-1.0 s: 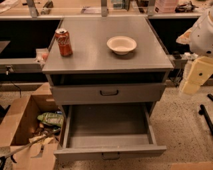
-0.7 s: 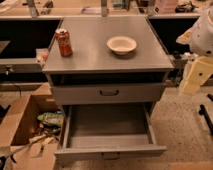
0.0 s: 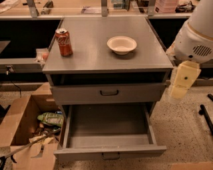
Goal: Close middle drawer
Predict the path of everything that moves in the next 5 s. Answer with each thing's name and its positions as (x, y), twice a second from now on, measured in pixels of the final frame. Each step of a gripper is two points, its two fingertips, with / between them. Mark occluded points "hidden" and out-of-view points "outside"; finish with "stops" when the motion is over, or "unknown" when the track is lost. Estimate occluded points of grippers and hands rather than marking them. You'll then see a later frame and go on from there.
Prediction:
robot gripper: (173, 102)/(170, 93) (168, 119)/(163, 112) (162, 137)/(156, 131) (157, 151)/(151, 146) (155, 158)/(149, 153) (146, 169)/(142, 166) outside outside outside outside outside

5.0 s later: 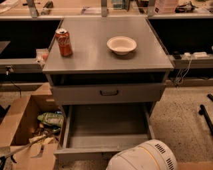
robot gripper: outside outside outside outside outside outside outside outside (103, 169)/(101, 169) (111, 147)/(110, 144) (115, 131)/(114, 127)

